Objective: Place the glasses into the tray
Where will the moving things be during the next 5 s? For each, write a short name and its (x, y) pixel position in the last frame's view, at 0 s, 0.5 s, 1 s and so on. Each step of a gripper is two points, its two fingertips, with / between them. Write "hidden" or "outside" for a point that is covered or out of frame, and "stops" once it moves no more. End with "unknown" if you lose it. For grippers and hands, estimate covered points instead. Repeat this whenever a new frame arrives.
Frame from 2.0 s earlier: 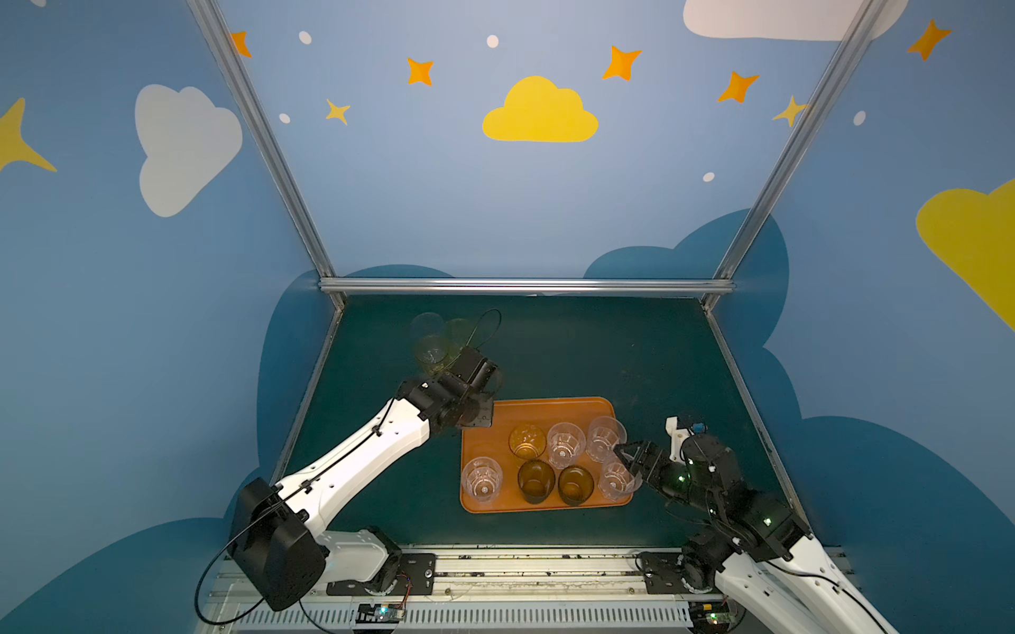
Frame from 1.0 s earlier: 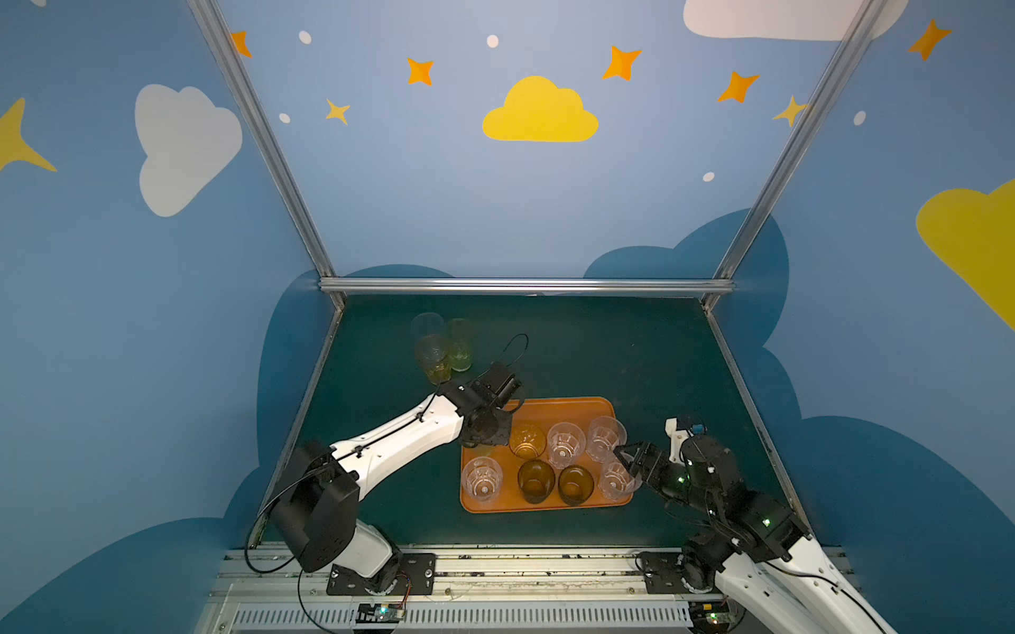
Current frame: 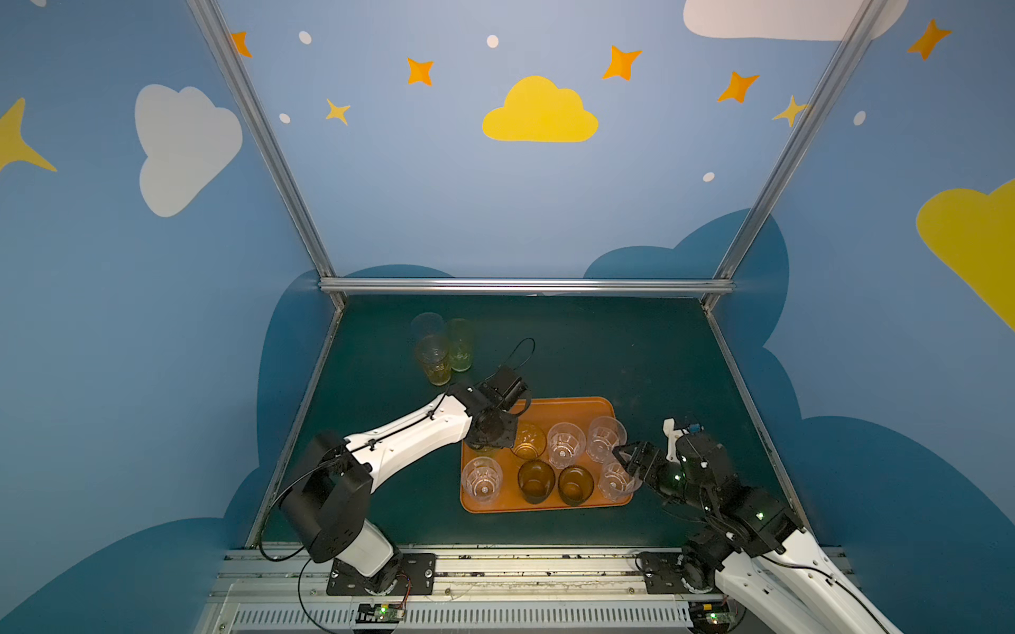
robot's left gripper: (500, 437)/(503, 438) (499, 436)/(504, 437) (495, 432)/(506, 435) (487, 429)/(507, 434) (474, 420)/(509, 430) (464, 409)/(505, 420) (431, 377)/(473, 376) (406, 362)/(422, 356) (407, 363)/(419, 358) (415, 360)/(422, 356) (418, 360)/(421, 359)

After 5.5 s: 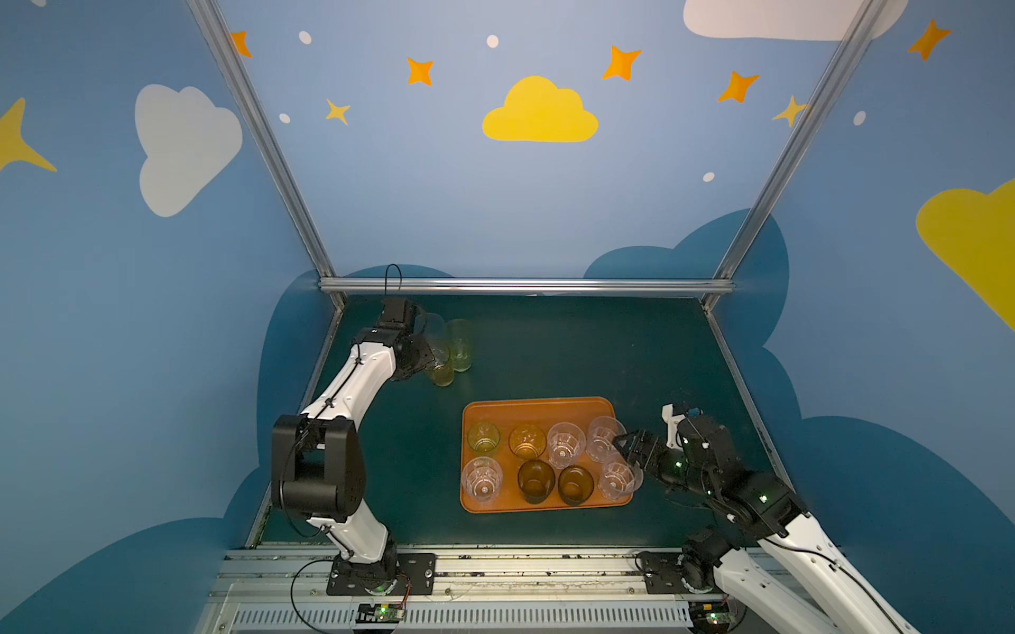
tall amber glass: (438, 363) (448, 365) (458, 367) (474, 372) (508, 383) (535, 389) (553, 393) (566, 395) (576, 396) stops
robot's left gripper: (419, 361)/(420, 361) (417, 357)/(417, 357) (429, 363)/(429, 363) (453, 374)/(453, 374) (488, 382)/(488, 382) (516, 387)/(516, 387) (535, 387)/(536, 387) (550, 387)/(550, 387) (562, 387)/(563, 387) (564, 388)/(570, 390) (560, 387)/(579, 393)

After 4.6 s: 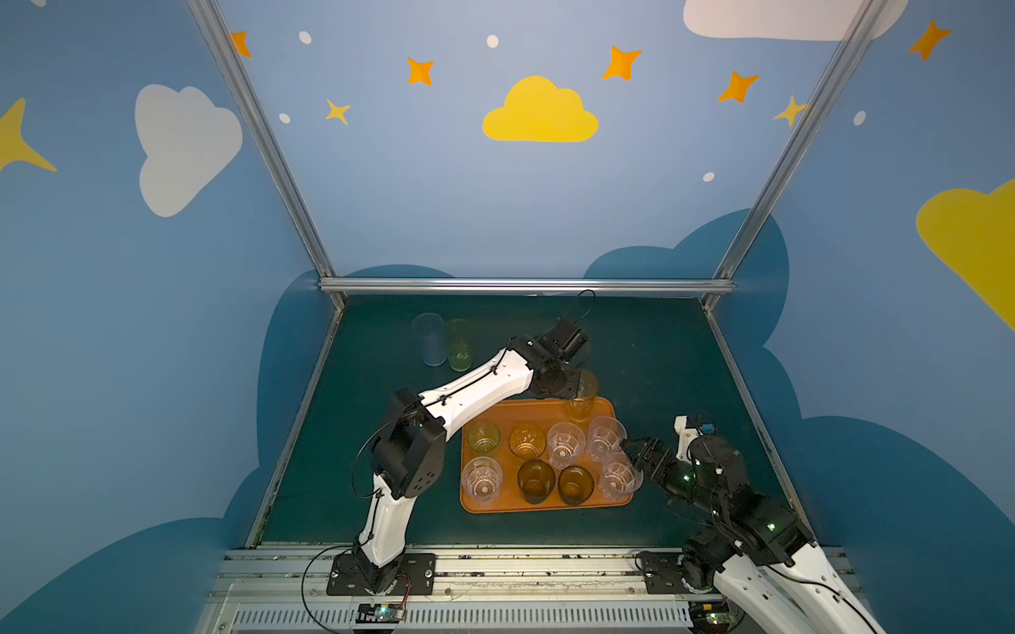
robot's left gripper: (563, 388)/(571, 390) (559, 387)/(581, 393) (553, 378)/(590, 391) (537, 366)/(576, 380) (506, 346)/(548, 356) (450, 346)/(492, 344) (415, 358)/(455, 346) (409, 356)/(445, 340) (422, 349)/(444, 336) (439, 344)/(453, 336) (442, 340)/(453, 334)
robot's right gripper: (623, 442)/(645, 460) (624, 443)/(646, 462) (624, 444)/(646, 462) (625, 443)/(646, 462) (626, 443)/(647, 461) (626, 444)/(648, 461) (622, 437)/(644, 449) (612, 423)/(634, 432) stops

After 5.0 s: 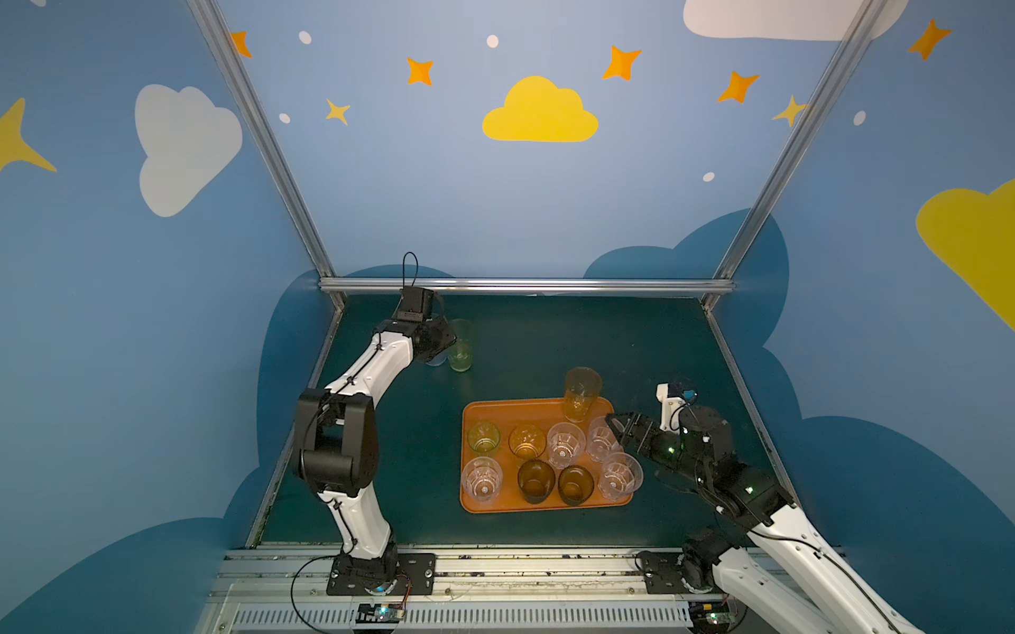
tall green glass: (458, 346) (462, 346) (473, 346) (486, 345) (494, 350) (494, 373) (509, 391) (525, 399) (534, 399) stops
robot's left gripper: (442, 341)/(453, 335) (447, 340)/(452, 337) (453, 343)/(454, 342) (468, 346)/(469, 346) (473, 345)/(473, 345) (468, 367)/(469, 367) (491, 390)/(491, 390) (508, 393)/(508, 393) (519, 393)/(519, 394) (519, 389)/(525, 390) (513, 385)/(531, 389)
robot's right gripper: (608, 417)/(632, 427) (608, 416)/(632, 427) (608, 416)/(632, 428) (611, 417)/(634, 430) (614, 423)/(634, 438) (613, 427)/(632, 441) (615, 428)/(633, 441) (616, 432)/(635, 446) stops

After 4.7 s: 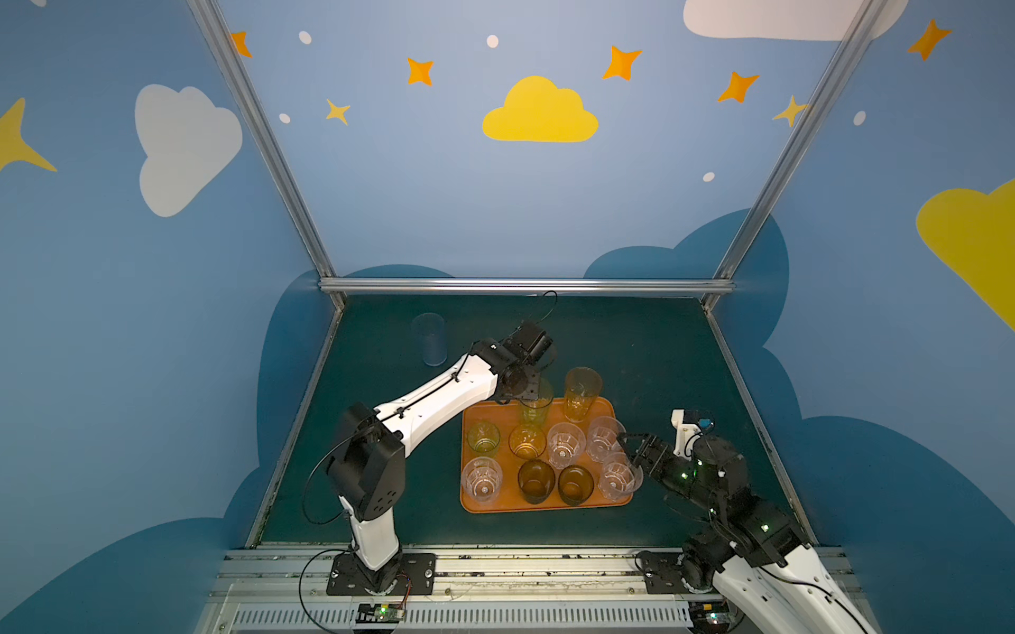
robot's left gripper: (516, 386)/(529, 389) (512, 383)/(531, 387) (494, 363)/(523, 368) (456, 333)/(499, 333) (422, 343)/(463, 335) (396, 342)/(436, 327) (383, 337)/(421, 318) (394, 331)/(418, 319) (408, 330)/(423, 324) (410, 332)/(418, 328) (413, 333)/(417, 332)

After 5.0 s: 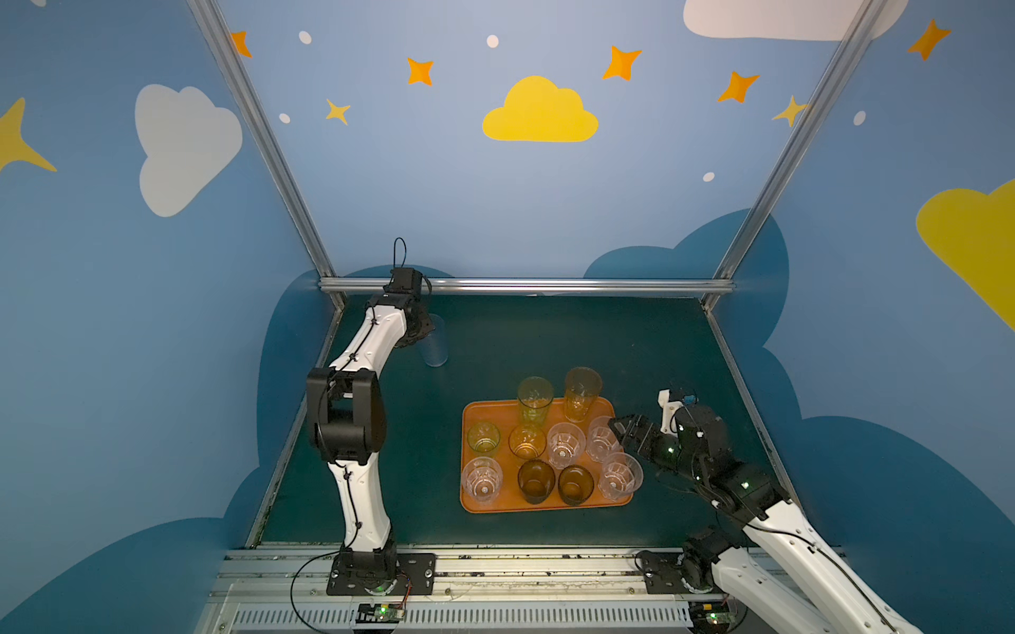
tall blue glass: (433, 341) (439, 340) (446, 342) (455, 353) (470, 373) (479, 391) (480, 399) stops
robot's left gripper: (413, 333)/(417, 332) (417, 333)/(418, 333) (424, 333)/(425, 332) (432, 349)/(433, 349) (452, 372)/(453, 371) (459, 387)/(460, 387) (463, 393)/(463, 393) (464, 398)/(464, 398) (460, 401)/(471, 401) (443, 389)/(484, 389) (413, 379)/(457, 374)

